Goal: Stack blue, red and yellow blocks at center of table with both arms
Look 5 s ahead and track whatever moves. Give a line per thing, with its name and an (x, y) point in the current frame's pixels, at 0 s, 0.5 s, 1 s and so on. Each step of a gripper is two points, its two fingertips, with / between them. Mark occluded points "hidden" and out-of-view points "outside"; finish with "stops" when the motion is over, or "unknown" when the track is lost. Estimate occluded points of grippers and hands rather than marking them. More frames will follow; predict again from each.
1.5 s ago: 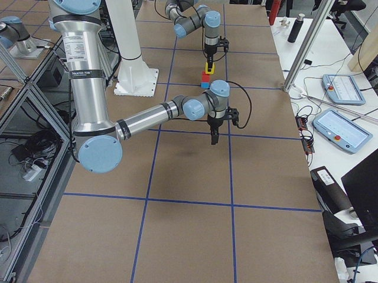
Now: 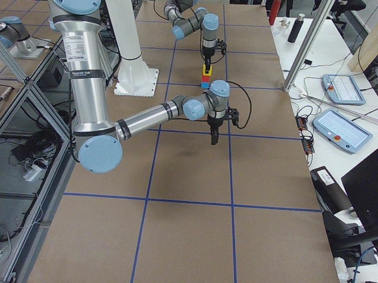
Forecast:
robot's left gripper: (207, 68)/(207, 73) (207, 68)/(207, 74) (207, 68)/(207, 74) (207, 65)/(207, 74) (206, 61)/(206, 69) (207, 39)/(206, 46) (216, 15)/(213, 21) (217, 5)/(214, 10) (215, 1)/(213, 6) outside/(211, 4) outside/(210, 2)
robot's right gripper: (212, 130)/(213, 144) (212, 130)/(213, 144) (212, 130)/(213, 143) (212, 130)/(213, 143) (212, 130)/(213, 143) (214, 133)/(215, 148) (214, 144)/(215, 160) (214, 150)/(215, 167) (212, 151)/(213, 169) stops

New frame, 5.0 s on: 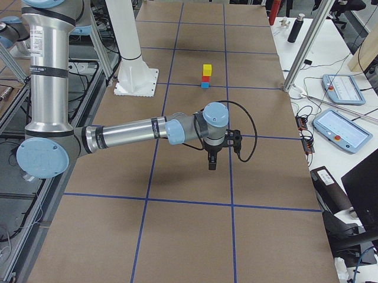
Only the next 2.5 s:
robot's right gripper: (211, 149)/(211, 167) (211, 149)/(211, 167) (209, 152)/(209, 171) (208, 154)/(207, 172) (209, 152)/(208, 170) (210, 156)/(209, 175)

